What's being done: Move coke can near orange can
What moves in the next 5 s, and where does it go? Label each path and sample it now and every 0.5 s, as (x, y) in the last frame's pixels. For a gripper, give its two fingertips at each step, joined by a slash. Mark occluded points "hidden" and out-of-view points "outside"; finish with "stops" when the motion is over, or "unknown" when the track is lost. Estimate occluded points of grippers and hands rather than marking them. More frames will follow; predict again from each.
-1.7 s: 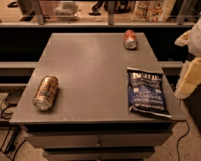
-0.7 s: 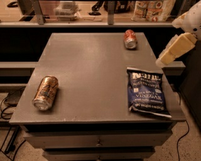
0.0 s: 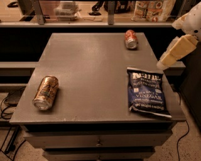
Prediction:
robot gripper: (160, 67)/(173, 25) (145, 56)/(163, 22) (131, 45)/(153, 18) (130, 43)/(152, 18) (126, 42)/(148, 20) (123, 41)/(143, 24) (121, 41)/(140, 25) (120, 41)/(138, 27) (119, 43)/(135, 30) (119, 44)/(133, 33) (119, 46)/(131, 35)

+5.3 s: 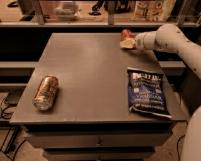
red coke can: (128, 38) (123, 34) (118, 29) (110, 28) (99, 32) (90, 39) (82, 45) (76, 56) (72, 68) (70, 73) (69, 74)
robot gripper: (121, 45)/(128, 37) (119, 40)/(125, 33) (115, 36)/(121, 28) (109, 35)/(115, 26) (100, 41)/(107, 29) (93, 47)/(100, 34) (86, 54)/(92, 39) (81, 65)/(86, 49) (77, 77)/(82, 61) (74, 82)/(79, 66) (74, 90)/(81, 64)

